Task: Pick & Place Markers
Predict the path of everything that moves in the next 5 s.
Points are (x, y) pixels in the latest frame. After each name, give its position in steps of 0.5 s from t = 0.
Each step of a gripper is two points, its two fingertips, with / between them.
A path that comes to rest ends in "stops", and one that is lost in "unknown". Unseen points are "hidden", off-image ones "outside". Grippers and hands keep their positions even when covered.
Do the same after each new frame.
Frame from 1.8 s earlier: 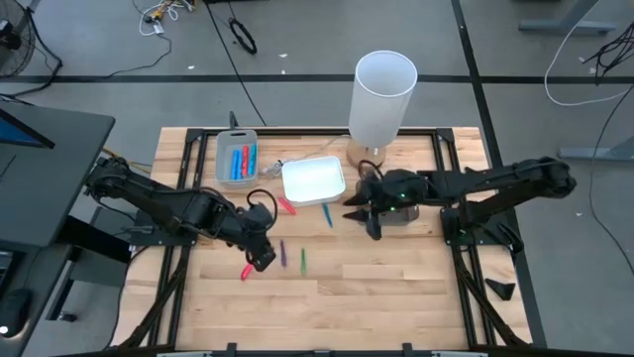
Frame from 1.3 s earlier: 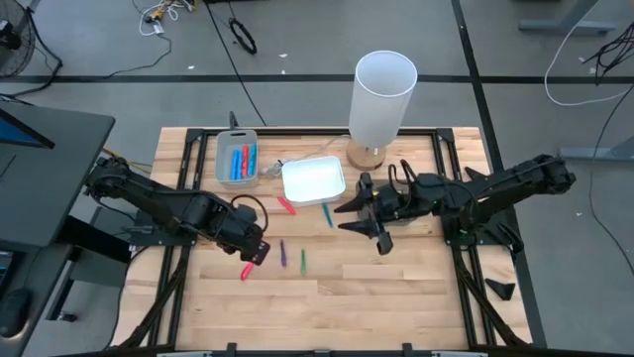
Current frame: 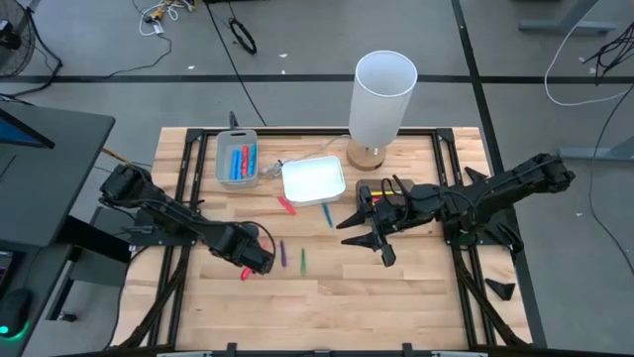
pink pen: (255, 261) (255, 261) (256, 262) (251, 261) (244, 258) hidden (280, 232) (293, 230) (314, 227) (324, 222) (324, 220)
robot's left gripper: (246, 259)/(257, 262) (250, 257)/(261, 261) (254, 262)/(256, 263) (253, 263)/(254, 263) (249, 260)/(250, 261) (240, 254)/(240, 256) (269, 240)/(268, 242) (298, 226)/(297, 227) (323, 225)/(323, 226) stops
robot's right gripper: (341, 242)/(337, 230) (341, 243)/(337, 230) (341, 243)/(337, 230) (342, 245)/(338, 233) (341, 245)/(339, 236) (340, 241)/(340, 240) (341, 244)/(343, 247) (340, 241)/(343, 246) (334, 236)/(337, 240) (325, 236)/(328, 241) (326, 239)/(326, 240)

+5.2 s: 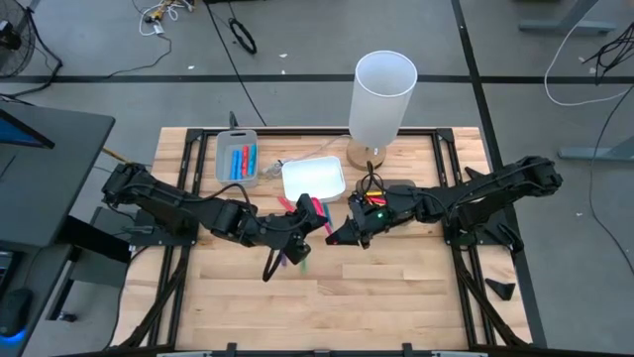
pink pen: (324, 220) (324, 219) (328, 222) (338, 236) (365, 236) (382, 226) (385, 208) (383, 203) (381, 205) (383, 210) (384, 215)
robot's left gripper: (327, 222)/(326, 224) (325, 225)/(321, 233) (308, 211)/(314, 226) (311, 223)/(317, 237) (311, 224)/(317, 239) (312, 219)/(318, 233) stops
robot's right gripper: (326, 240)/(326, 240) (326, 237)/(326, 237) (333, 242)/(333, 242) (352, 255)/(352, 255) (383, 251)/(383, 251) (402, 232)/(402, 232) (402, 212)/(402, 211) (401, 205)/(401, 205) (401, 209)/(401, 209) stops

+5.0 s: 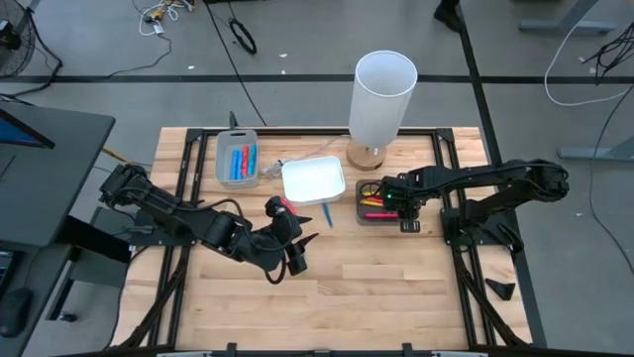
robot's left gripper: (312, 219)/(318, 233) (312, 219)/(318, 233) (312, 219)/(318, 233) (310, 225)/(315, 239) (286, 238)/(296, 242) (273, 242)/(284, 241) (272, 246)/(286, 244) (274, 251)/(287, 249) (279, 253)/(290, 252) (280, 253)/(282, 253) (270, 249)/(271, 251)
robot's right gripper: (401, 213)/(401, 206) (393, 210)/(394, 203) (358, 213)/(358, 206) (331, 232)/(329, 223) stops

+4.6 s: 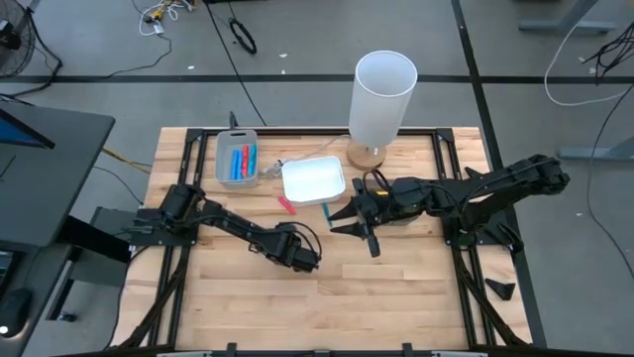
purple crayon: hidden hidden hidden hidden hidden (284, 244) (304, 238) (316, 235) (316, 234) (319, 230) (323, 221)
robot's left gripper: (279, 253)/(281, 254) (271, 249)/(272, 251) (268, 249)/(268, 251) (252, 249)/(251, 251) (258, 240)/(256, 242) (286, 240)/(283, 241) (313, 234)/(310, 236) (320, 231)/(318, 233) (321, 234)/(316, 237) (316, 221)/(313, 236) (290, 231)/(294, 245)
robot's right gripper: (330, 230)/(328, 221) (330, 229)/(329, 223) (329, 227)/(329, 223) (331, 232)/(332, 234) (332, 235)/(335, 238) (326, 232)/(329, 235) (320, 236)/(323, 240) (316, 243)/(319, 246) (319, 248)/(319, 249) (324, 252)/(324, 252) (328, 246)/(328, 246)

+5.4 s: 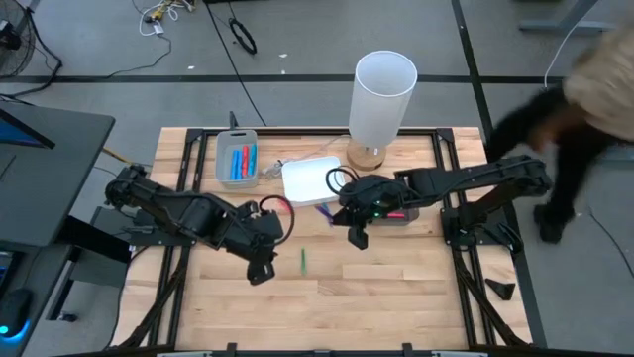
purple crayon: (326, 213) (323, 213) hidden (308, 185) (307, 177) hidden hidden (317, 196) stops
robot's left gripper: (273, 239)/(277, 254) (271, 243)/(275, 258) (272, 241)/(277, 256) (272, 241)/(277, 255) (274, 237)/(280, 251) (275, 236)/(280, 250) (275, 233)/(281, 247) (276, 234)/(280, 249) (277, 230)/(282, 244) (275, 237)/(285, 247) (274, 244)/(288, 245)
robot's right gripper: (333, 223)/(333, 223) (328, 219)/(328, 219) (331, 211)/(331, 211) (320, 187)/(320, 186) (320, 183)/(320, 182) (326, 191)/(326, 190) (325, 192)/(325, 187) (324, 189)/(325, 183) (314, 213)/(315, 206) (312, 247)/(312, 238) (317, 239)/(316, 229)

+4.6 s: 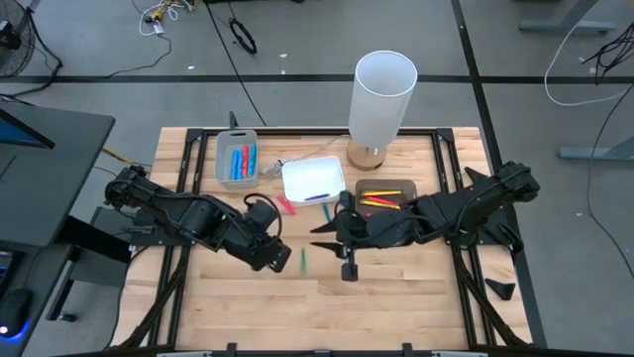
robot's left gripper: (274, 240)/(285, 248) (277, 244)/(290, 244) (288, 255)/(302, 254) (295, 255)/(308, 254) (296, 257)/(309, 256) (296, 260)/(308, 259) (298, 260)/(302, 260) (299, 260)/(301, 261) (304, 256)/(305, 258) (313, 237)/(313, 240) (323, 218)/(323, 221)
robot's right gripper: (311, 243)/(311, 234) (323, 239)/(322, 229) (355, 229)/(353, 219) (371, 218)/(369, 208) stops

